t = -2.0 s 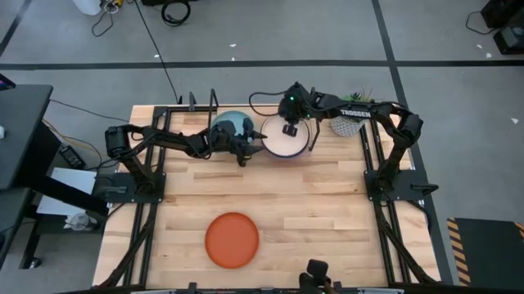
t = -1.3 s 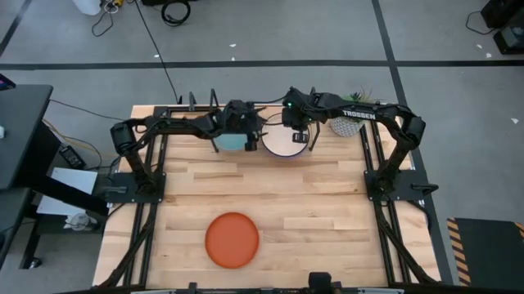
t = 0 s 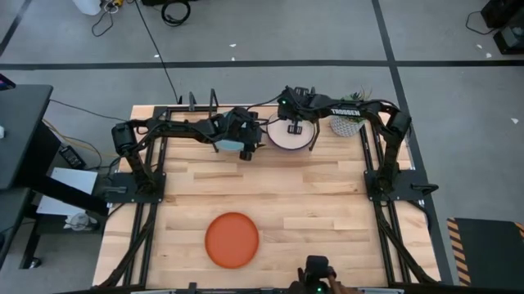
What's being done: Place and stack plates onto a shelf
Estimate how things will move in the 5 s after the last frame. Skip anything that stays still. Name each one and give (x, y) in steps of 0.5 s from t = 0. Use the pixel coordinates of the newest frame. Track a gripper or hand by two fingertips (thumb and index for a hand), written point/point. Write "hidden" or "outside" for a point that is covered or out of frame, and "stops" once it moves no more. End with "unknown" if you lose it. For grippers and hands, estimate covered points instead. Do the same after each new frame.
human hand: (327, 288)/(330, 276) (325, 288)/(329, 276) (326, 286)/(330, 276) (325, 280)/(330, 271) (323, 277)/(328, 268) (324, 279)/(328, 272) stops
robot's left gripper: (267, 134)/(265, 145) (266, 135)/(265, 146) (266, 135)/(264, 146) (266, 136)/(264, 146) (266, 136)/(264, 146) (266, 136)/(264, 147) (271, 140)/(269, 151) (271, 135)/(269, 146) (273, 128)/(272, 139) (277, 129)/(276, 137) (276, 133)/(275, 139)

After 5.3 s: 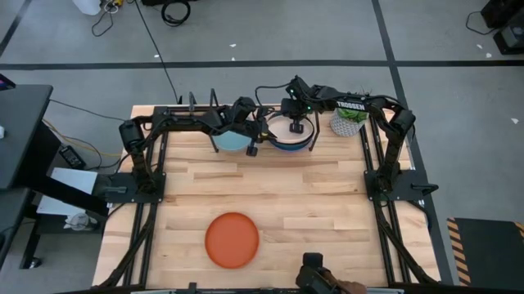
pale pink plate: (290, 126) (287, 123) (277, 115) (252, 121) (237, 124) (235, 127) stops
human hand: (322, 282)/(326, 275) (332, 292)/(338, 283) outside outside outside outside outside outside outside outside outside
robot's left gripper: (276, 136)/(276, 137) (276, 138)/(276, 139) (269, 137)/(269, 137) (250, 138)/(250, 139) (243, 143)/(243, 143) (245, 143)/(246, 148) (247, 131)/(250, 137) (246, 138)/(248, 144) (250, 168)/(249, 175) (246, 205)/(244, 211) (244, 215)/(243, 218)
robot's right gripper: (288, 116)/(288, 116) (289, 110)/(290, 107) (295, 107)/(296, 103) (294, 118)/(295, 114) (293, 126)/(294, 122) (292, 131)/(292, 127) (290, 140)/(291, 136) (290, 143)/(290, 139) (290, 149)/(290, 145) (286, 161)/(286, 157) (285, 164)/(285, 160)

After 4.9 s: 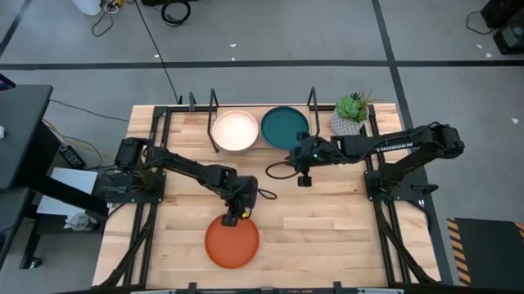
orange plate: (232, 240) (238, 228) (247, 213) (254, 202) (260, 187) (270, 157) (281, 127) stops
robot's left gripper: (245, 214)/(243, 219) (245, 211)/(245, 211) (250, 187)/(250, 187) (255, 178)/(255, 178) (256, 168)/(256, 172) (252, 145)/(254, 158) (240, 148)/(242, 160) (240, 148)/(242, 161) (240, 149)/(242, 161) (240, 151)/(242, 164) (241, 160)/(242, 173)
robot's right gripper: (285, 164)/(285, 160) (285, 173)/(284, 169) (283, 201)/(278, 194) (270, 200)/(265, 196) (270, 198)/(268, 197) (272, 162)/(271, 160) (287, 139)/(287, 136) (287, 140)/(287, 131) (285, 148)/(285, 137) (285, 151)/(286, 140) (281, 151)/(282, 141)

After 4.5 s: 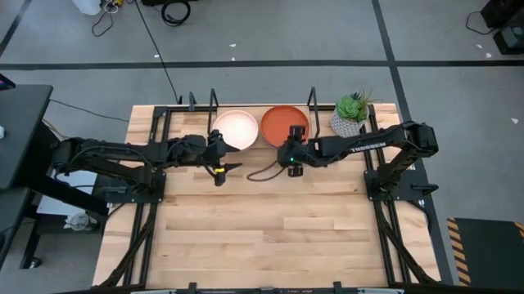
robot's left gripper: (240, 151)/(242, 164) (241, 160)/(242, 173) (231, 166)/(231, 179) (219, 166)/(219, 178) (213, 169)/(213, 179) (212, 166)/(212, 176) stops
robot's right gripper: (285, 151)/(286, 140) (281, 151)/(282, 141) (291, 168)/(292, 159) (306, 167)/(307, 158) (313, 166)/(314, 158) (317, 168)/(318, 160) (318, 159)/(320, 152) stops

